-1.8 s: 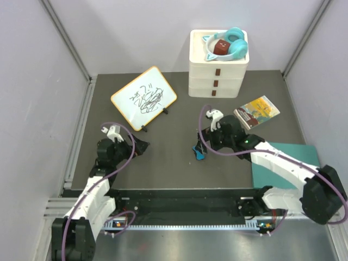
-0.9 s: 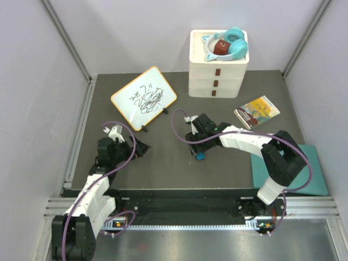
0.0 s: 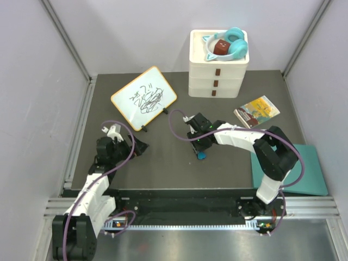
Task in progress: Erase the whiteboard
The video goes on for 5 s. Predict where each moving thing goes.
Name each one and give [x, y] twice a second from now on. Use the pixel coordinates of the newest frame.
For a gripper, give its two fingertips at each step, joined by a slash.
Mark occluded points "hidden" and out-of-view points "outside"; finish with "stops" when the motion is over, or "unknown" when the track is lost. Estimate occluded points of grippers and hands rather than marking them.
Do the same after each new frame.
blue eraser: [200, 152] [198, 149] [195, 146] [184, 138] [180, 134] [177, 132] [173, 128] [168, 123] [161, 117] [155, 109] [151, 105]
robot's left gripper: [136, 149]/[148, 144] [126, 146]/[136, 139] [129, 143]/[135, 137] [132, 137]/[134, 132] [133, 129]/[134, 124] [136, 125]/[138, 123] [138, 126]/[139, 124] [138, 126]/[139, 125] [137, 127]/[138, 126] [136, 129]/[138, 128] [138, 129]/[140, 128]
robot's right gripper: [196, 151]/[200, 149] [198, 149]/[198, 149] [194, 142]/[194, 142] [183, 134]/[183, 134] [178, 129]/[178, 129] [177, 129]/[177, 128] [174, 128]/[174, 127] [166, 120]/[166, 120] [161, 114]/[161, 114] [155, 107]/[155, 106] [150, 104]/[151, 104]

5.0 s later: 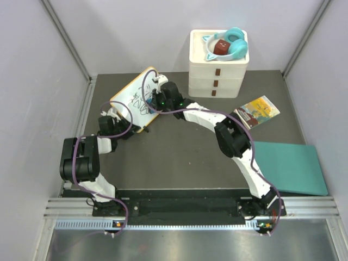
blue eraser: [151, 105] [144, 103] [143, 104] [161, 103] [141, 111] [143, 111] [161, 97] [156, 92] [146, 94] [152, 92] [157, 91]
robot's right gripper: [150, 104]/[151, 104] [143, 104]/[143, 104] [144, 103]/[144, 103] [162, 101]/[162, 101] [142, 109]/[143, 109] [138, 112]/[139, 112] [166, 94]/[167, 95] [158, 91]/[159, 91] [137, 93]/[137, 93] [157, 88]/[157, 88] [160, 89]/[160, 89]

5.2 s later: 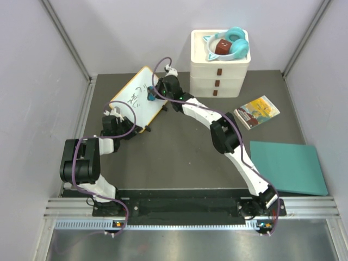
blue eraser: [151, 94] [135, 104] [138, 102] [154, 92] [158, 88] [152, 84] [150, 81] [153, 87] [153, 90] [141, 78] [135, 88]
robot's right gripper: [151, 93]/[151, 93] [131, 106]/[132, 106] [135, 100]/[136, 100] [161, 88]/[161, 88] [159, 87]/[160, 87] [151, 78]/[151, 78] [151, 80]/[152, 80] [154, 86]/[155, 86] [154, 89]/[155, 89] [140, 73]/[140, 73] [135, 86]/[135, 86]

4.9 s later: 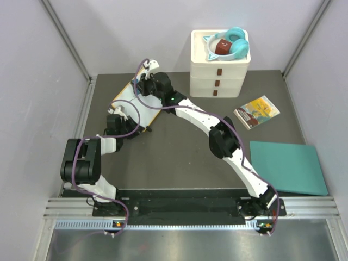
blue eraser: [136, 86] [130, 98] [128, 99] [137, 91] [153, 84] [148, 84] [136, 85] [152, 80] [146, 83] [140, 85] [156, 80]
robot's right gripper: [136, 85]/[136, 84] [129, 95]/[129, 95] [129, 98]/[129, 98] [140, 88]/[140, 88] [155, 82]/[155, 82] [147, 83]/[147, 83] [136, 83]/[137, 83] [156, 77]/[157, 77] [146, 81]/[147, 81] [141, 82]/[142, 83] [160, 77]/[161, 77]

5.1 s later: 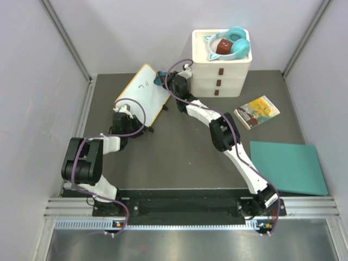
blue eraser: [160, 78] [149, 80] [140, 82] [145, 81] [151, 76] [149, 77] [149, 78] [148, 79] [141, 83] [149, 80] [150, 80]
robot's right gripper: [160, 77]/[160, 77] [150, 78]/[150, 79] [139, 81]/[139, 81] [145, 79]/[145, 79] [155, 70]/[156, 71] [147, 77]/[148, 77] [152, 77]/[152, 77] [150, 78]/[150, 78] [139, 82]/[139, 83] [154, 79]/[154, 79] [152, 79]/[153, 79]

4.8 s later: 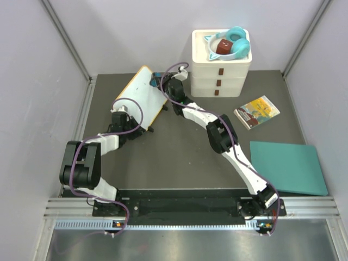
blue eraser: [155, 79] [144, 82] [133, 86] [142, 81] [150, 79] [149, 78] [143, 79] [145, 77] [148, 77] [139, 83] [132, 88]
robot's right gripper: [155, 79]/[156, 79] [145, 80]/[146, 80] [130, 86]/[131, 86] [142, 78]/[143, 79] [152, 78]/[152, 78] [151, 77]/[151, 77] [143, 77]/[143, 77] [147, 75]/[147, 75] [149, 76]/[149, 76] [136, 84]/[136, 84] [133, 85]/[134, 86]

